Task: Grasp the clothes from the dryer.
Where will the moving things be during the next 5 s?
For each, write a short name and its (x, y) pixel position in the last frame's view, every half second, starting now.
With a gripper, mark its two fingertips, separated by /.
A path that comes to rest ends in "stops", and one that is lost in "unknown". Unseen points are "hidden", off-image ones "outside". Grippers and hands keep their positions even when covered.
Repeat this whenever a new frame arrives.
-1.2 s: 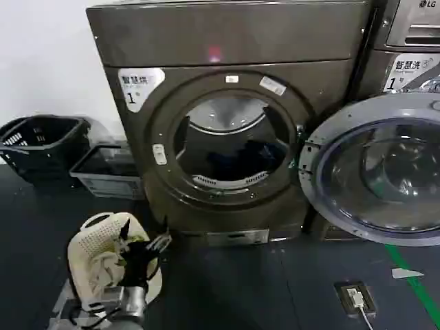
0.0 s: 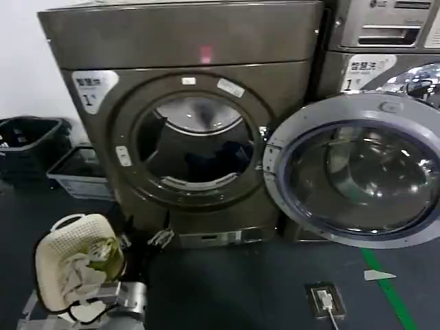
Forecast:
dark blue garment: (219, 162) (206, 162) (194, 163) (189, 166) (188, 170) (188, 177) (188, 184) stops
robot's left gripper: (139, 216)/(167, 213) (140, 216)/(168, 213) (140, 215)/(167, 212) (138, 212)/(166, 209) (141, 212)/(168, 209) (141, 212)/(168, 209) (144, 203)/(170, 200) (161, 164)/(182, 165) (204, 167)/(212, 183) (193, 186)/(195, 203) (191, 202)/(191, 202)

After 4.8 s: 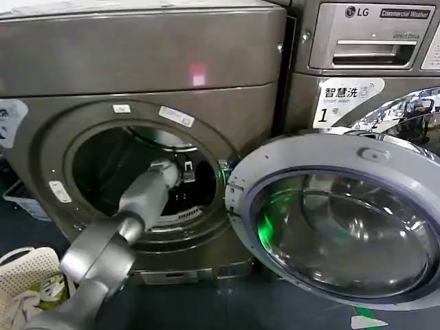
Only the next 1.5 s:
dark blue garment: (188, 184) (190, 185) (188, 184) (175, 177)
robot's left gripper: (191, 198)/(191, 202) (194, 202)/(194, 202) (206, 177)/(206, 177) (177, 152)/(177, 152)

